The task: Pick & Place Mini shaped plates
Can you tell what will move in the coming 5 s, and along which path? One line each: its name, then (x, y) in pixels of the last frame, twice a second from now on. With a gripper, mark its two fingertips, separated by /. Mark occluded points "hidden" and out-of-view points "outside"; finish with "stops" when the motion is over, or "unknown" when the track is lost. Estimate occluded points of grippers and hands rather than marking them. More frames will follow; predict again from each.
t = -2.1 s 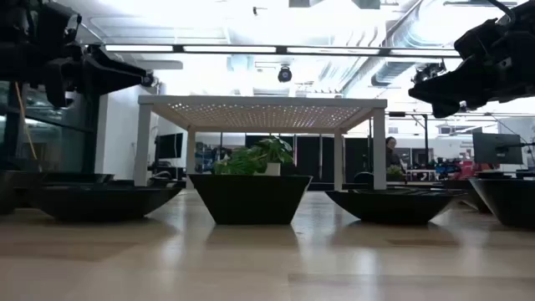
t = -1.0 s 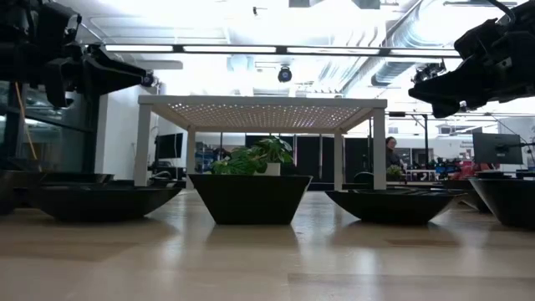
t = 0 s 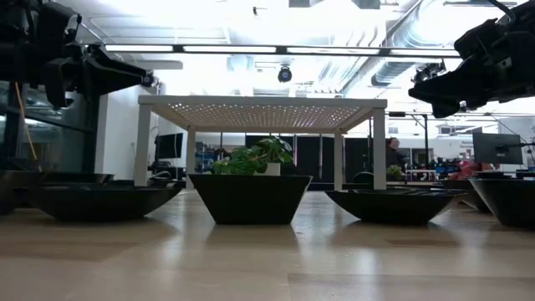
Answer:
robot's right gripper: (414, 90)/(409, 93) (414, 90)/(409, 93) (414, 90)/(409, 93) (414, 90)/(409, 93) (413, 95)/(409, 99) (387, 79)/(386, 84) (382, 109)/(386, 113) (408, 146)/(412, 146) (411, 174)/(416, 174) (406, 184)/(415, 183) (401, 190)/(410, 189)

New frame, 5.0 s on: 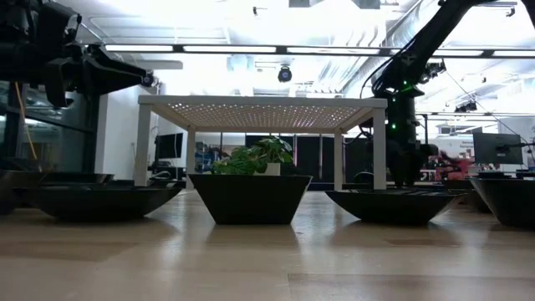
small black shaped plate: hidden hidden hidden hidden hidden hidden (353, 97) (331, 94) hidden hidden hidden
robot's right gripper: (401, 190)/(410, 189) (403, 192)/(410, 192) (405, 192)/(408, 192) (407, 188)/(407, 188) (409, 162)/(409, 162) (390, 120)/(390, 120) (361, 91)/(361, 91) (340, 103)/(340, 103) (342, 109)/(342, 109) (339, 106)/(344, 111) (367, 101)/(373, 110)

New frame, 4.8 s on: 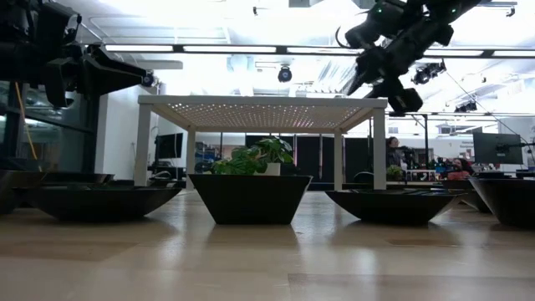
small black shaped plate: hidden hidden hidden hidden hidden hidden hidden (426, 163) (382, 108) (335, 95) hidden
robot's right gripper: (347, 97)/(354, 106) (399, 121)/(406, 127) (439, 150)/(446, 152) (442, 173)/(450, 174) (441, 191)/(449, 192) (439, 195)/(445, 195) (442, 195)/(442, 195) (433, 157)/(433, 157) (388, 100)/(388, 100) (341, 91)/(341, 91) (333, 102)/(333, 102)

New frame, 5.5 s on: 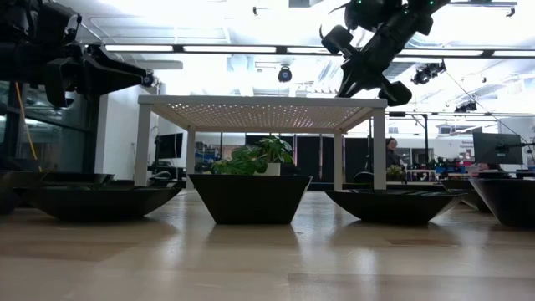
robot's right gripper: (334, 104)/(334, 104) (338, 107)/(338, 107) (338, 107)/(338, 107) (333, 101)/(340, 108) (337, 88)/(348, 101) (393, 93)/(402, 103) (461, 121)/(471, 126) (483, 151)/(496, 157) (478, 170)/(491, 173) (471, 168)/(483, 171) (455, 154)/(462, 160)

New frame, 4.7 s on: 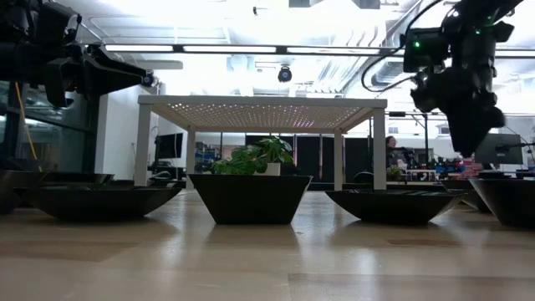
robot's right gripper: (457, 154)/(465, 159) (456, 156)/(465, 162) (464, 157)/(474, 162) (458, 177)/(472, 179) (456, 189)/(467, 189) (451, 182)/(462, 184) (475, 177)/(486, 178) (474, 181)/(483, 179) (477, 187)/(484, 184) (473, 193)/(480, 190) (476, 197)/(481, 195)

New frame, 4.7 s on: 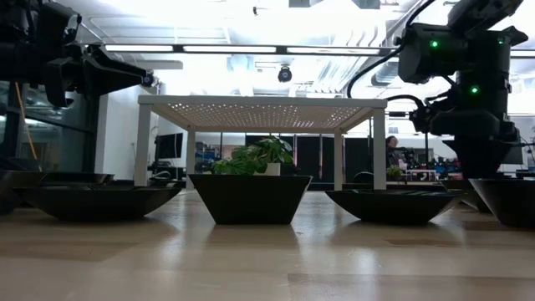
small black angular bowl: (474, 195) (474, 194) (474, 188) (465, 153) (427, 95) (369, 72) (305, 65) (260, 75) (260, 85) (261, 95) (262, 100)
robot's right gripper: (473, 196)/(480, 194) (477, 197)/(480, 195) (477, 195)/(478, 194) (463, 147)/(463, 147) (425, 90)/(425, 90) (371, 65)/(371, 65) (314, 62)/(314, 62) (277, 77)/(277, 77) (275, 96)/(275, 96) (277, 100)/(277, 100) (276, 104)/(276, 104)

